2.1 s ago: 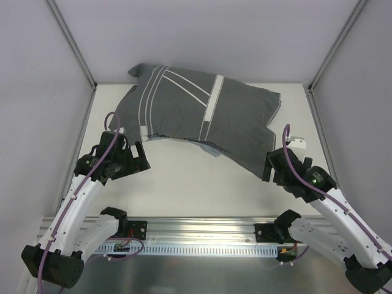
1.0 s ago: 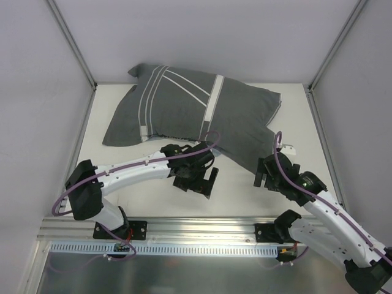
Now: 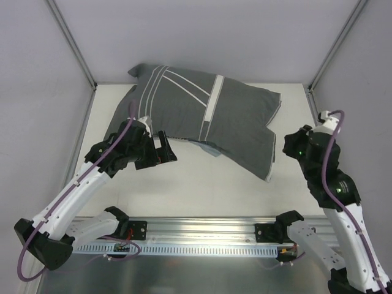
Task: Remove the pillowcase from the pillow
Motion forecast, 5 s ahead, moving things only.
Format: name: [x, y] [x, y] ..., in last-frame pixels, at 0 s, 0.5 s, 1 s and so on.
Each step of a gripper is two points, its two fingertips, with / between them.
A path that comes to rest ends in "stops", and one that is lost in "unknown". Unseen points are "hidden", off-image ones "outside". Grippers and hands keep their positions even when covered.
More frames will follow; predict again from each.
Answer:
grey-blue striped pillowcase: [196, 114] [196, 114] [201, 119] [210, 127] [213, 131] [214, 132] [215, 131] [215, 140] [217, 174] [203, 164] [207, 141]
white pillow: hidden hidden hidden hidden hidden hidden hidden hidden [219, 178] [204, 164] hidden
robot's left gripper: [157, 164]/[177, 159] [156, 170]/[176, 164] [155, 174]/[175, 169] [134, 162]/[152, 149] [127, 163]/[141, 146] [130, 160]/[143, 145] [141, 149]/[141, 149] [116, 111]/[116, 110] [92, 103]/[92, 103] [106, 96]/[108, 93] [122, 114]/[140, 102]
robot's right gripper: [286, 136]/[286, 136] [262, 158]/[283, 163] [259, 157]/[259, 157] [285, 158]/[285, 158] [291, 169]/[291, 169] [288, 169]/[288, 169] [288, 169]/[288, 169] [297, 149]/[297, 149] [343, 141]/[343, 141] [299, 125]/[302, 126] [271, 131]/[295, 137]

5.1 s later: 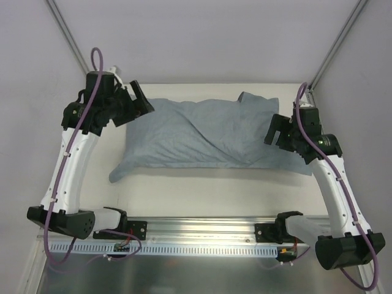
grey-blue striped pillowcase: [208, 136] [206, 142] [200, 142] [207, 149] [206, 150] [204, 152] [200, 153] [195, 156] [188, 153] [178, 150] [178, 150]
white pillow: hidden hidden [200, 142] [207, 148] [206, 149] [205, 149] [204, 150] [202, 151] [195, 148] [184, 143] [184, 143]
robot's left gripper: [135, 117]/[153, 108] [195, 136]/[214, 136] [200, 140]/[220, 140] [211, 146]/[231, 150] [219, 149]/[229, 152] [198, 144]/[199, 144] [196, 149]/[197, 149] [186, 148]/[187, 148] [173, 145]/[179, 144] [207, 142]/[230, 150] [211, 154]/[233, 163]
robot's right gripper: [266, 139]/[289, 145] [262, 152]/[282, 159] [256, 165]/[256, 165] [259, 178]/[259, 178] [260, 178]/[260, 178] [255, 174]/[271, 177] [230, 149]/[247, 148] [276, 155]/[276, 155] [260, 169]/[260, 169] [241, 171]/[241, 171] [242, 171]/[242, 171]

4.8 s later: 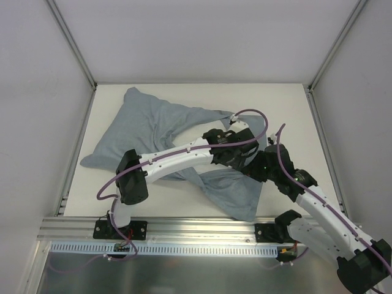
grey-blue striped pillowcase: [178, 150] [179, 150] [185, 150] [173, 160] [176, 169] [175, 170] [175, 170] [174, 170] [167, 170] [163, 170] [157, 171]
white pillow: [184, 143] [184, 144] [185, 147] [174, 159] [176, 164] [176, 165] [176, 166] [175, 166] [171, 163] [167, 165] [160, 169]
robot's left gripper: [212, 154]/[234, 164] [220, 154]/[221, 154] [214, 143]/[215, 143] [197, 145]/[197, 145] [194, 142]/[194, 142] [214, 157]/[237, 158] [217, 169]/[232, 172] [222, 165]/[222, 165] [204, 148]/[204, 148] [202, 150]/[202, 150] [192, 169]/[193, 168]
robot's right gripper: [242, 170]/[242, 170] [243, 172]/[243, 172] [253, 147]/[253, 147] [246, 158]/[246, 158] [242, 168]/[258, 173] [242, 183]/[258, 189] [244, 176]/[261, 183] [239, 179]/[243, 182] [239, 178]/[239, 178] [240, 182]/[242, 183] [227, 156]/[244, 157]

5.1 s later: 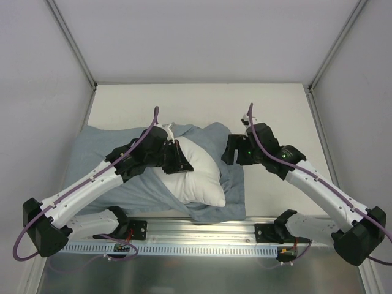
grey-blue striped pillowcase: [156, 171] [154, 172] [152, 170] [152, 170] [155, 174] [157, 176] [159, 175] [163, 178] [168, 177] [171, 178] [165, 175]
white pillow: [158, 170] [156, 171] [154, 169] [155, 169] [162, 172] [166, 173] [169, 174] [183, 175] [187, 177] [198, 178] [206, 175]
robot's left gripper: [193, 169]/[193, 169] [190, 174]/[190, 174] [185, 179]/[185, 179] [187, 181]/[187, 181] [198, 177]/[198, 177] [201, 177]/[202, 177] [206, 182]/[206, 182] [186, 146]/[204, 145] [204, 146]/[225, 147] [195, 141]/[196, 141] [169, 133]/[170, 132]
robot's right gripper: [222, 158]/[239, 157] [226, 144]/[226, 144] [214, 136]/[214, 136] [218, 143]/[218, 143] [235, 142]/[250, 149] [229, 151]/[244, 157] [216, 172]/[217, 173] [237, 167]/[237, 167] [244, 173]/[244, 173] [256, 173]/[256, 173] [264, 172]/[265, 172]

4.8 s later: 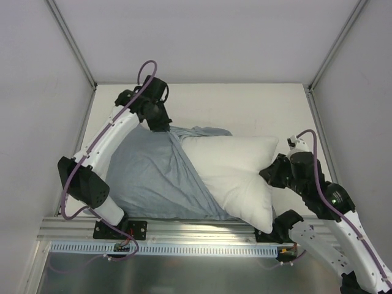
grey-blue striped pillowcase: [162, 175] [169, 175] [174, 170] [175, 168] [184, 162] [185, 162] [186, 165] [181, 167] [180, 168] [177, 168] [171, 170]
white pillow: [202, 176] [211, 175] [207, 167] [206, 163] [220, 155] [227, 155] [229, 160] [231, 167] [230, 169] [227, 171] [224, 171]
robot's left gripper: [168, 130]/[168, 129] [171, 137]/[194, 134] [201, 174]/[227, 178] [201, 182]/[219, 182] [191, 195]/[202, 195] [178, 190]/[179, 190] [149, 187]/[171, 181] [170, 144]/[196, 143] [215, 125]/[239, 131] [220, 135]/[221, 135] [213, 134]/[213, 134]
robot's right gripper: [263, 172]/[263, 172] [266, 167]/[266, 167] [259, 152]/[259, 152] [259, 147]/[259, 148] [273, 131]/[274, 131] [279, 134]/[279, 135] [280, 146]/[280, 147] [279, 153]/[296, 167] [268, 151]/[290, 159] [253, 160]/[276, 165] [241, 154]/[265, 156]

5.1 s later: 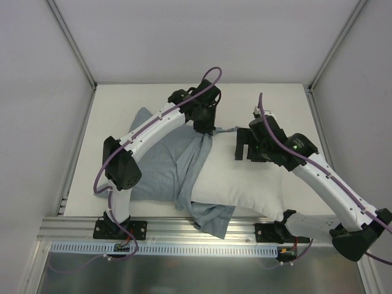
grey-blue striped pillowcase: [169, 171] [169, 170] [180, 167] [191, 167] [197, 167] [197, 163] [197, 156] [191, 159] [195, 162] [195, 162] [191, 170]
white pillow: [223, 171] [224, 169] [239, 157] [254, 166] [262, 169] [261, 166] [258, 166] [265, 169] stops
robot's left gripper: [212, 135]/[213, 135] [213, 136]/[213, 136] [191, 123]/[192, 123] [175, 119]/[178, 118] [160, 140]/[182, 139] [166, 181]/[183, 185] [152, 155]/[152, 155] [129, 151]/[129, 151] [137, 142]/[158, 135] [192, 141]/[215, 142] [191, 144]/[191, 144]
robot's right gripper: [237, 154]/[260, 155] [224, 154]/[245, 154] [246, 142]/[246, 142] [275, 150]/[275, 150] [280, 150]/[280, 150] [274, 142]/[274, 142] [281, 143]/[281, 143] [291, 150]/[291, 150] [280, 143]/[302, 153] [248, 155]/[270, 158] [260, 153]/[260, 153]

